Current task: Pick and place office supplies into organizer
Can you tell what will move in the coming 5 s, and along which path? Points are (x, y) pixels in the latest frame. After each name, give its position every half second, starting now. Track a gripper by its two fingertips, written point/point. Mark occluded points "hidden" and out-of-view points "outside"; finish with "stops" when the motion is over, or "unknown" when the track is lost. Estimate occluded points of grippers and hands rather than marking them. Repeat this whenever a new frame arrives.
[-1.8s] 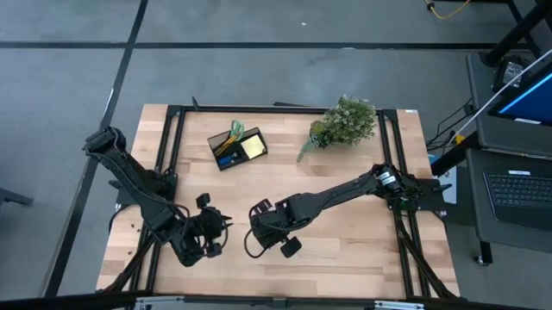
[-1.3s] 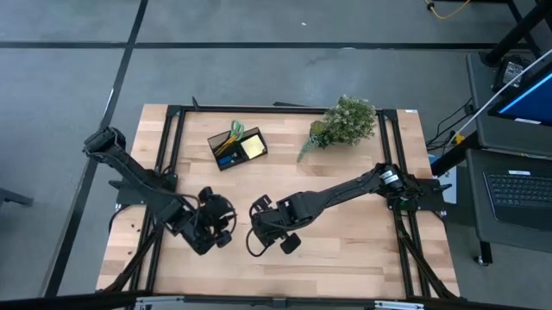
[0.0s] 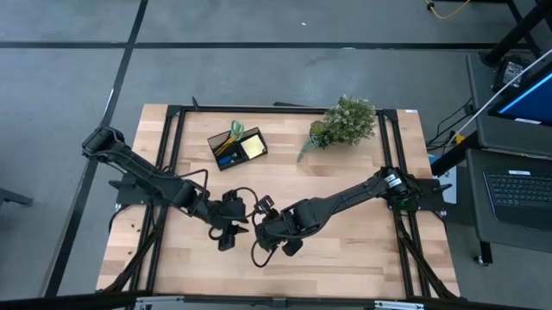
small green eraser: hidden (262, 226) (260, 224) (260, 224) (260, 223) (260, 221) (260, 219) (256, 208) (252, 197) (247, 186) (241, 176)
robot's left gripper: (249, 223)/(249, 231) (252, 219)/(251, 226) (257, 216)/(256, 222) (260, 220)/(259, 226) (261, 221)/(259, 226) (261, 224)/(260, 227) (260, 225)/(260, 226) (259, 226)/(259, 227) (259, 213)/(258, 213) (249, 191)/(249, 191) (242, 192)/(242, 193)
robot's right gripper: (268, 229)/(266, 226) (268, 226)/(266, 223) (265, 223)/(263, 220) (264, 221)/(262, 219) (264, 221)/(262, 218) (262, 219)/(260, 217) (262, 219)/(261, 216) (266, 221)/(262, 214) (281, 208)/(278, 201) (281, 213)/(281, 212) (276, 202)/(276, 202)

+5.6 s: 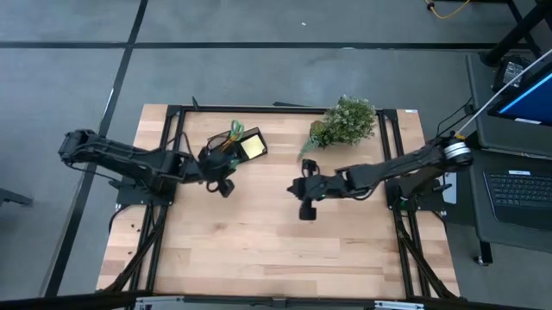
robot's left gripper: (235, 169)/(235, 170) (231, 165)/(231, 166) (230, 162)/(231, 163) (229, 161)/(230, 162) (228, 158)/(231, 161) (242, 160)/(244, 162) (240, 165)/(240, 165) (240, 182)/(240, 182) (231, 167)/(231, 167) (224, 164)/(224, 164) (222, 165)/(222, 165)
robot's right gripper: (287, 190)/(287, 190) (289, 188)/(289, 188) (290, 188)/(290, 187) (290, 188)/(290, 187) (290, 188)/(290, 187) (291, 188)/(291, 187) (306, 183)/(306, 183) (307, 190)/(307, 190) (322, 181)/(322, 180) (344, 174)/(344, 174) (353, 175)/(353, 175)

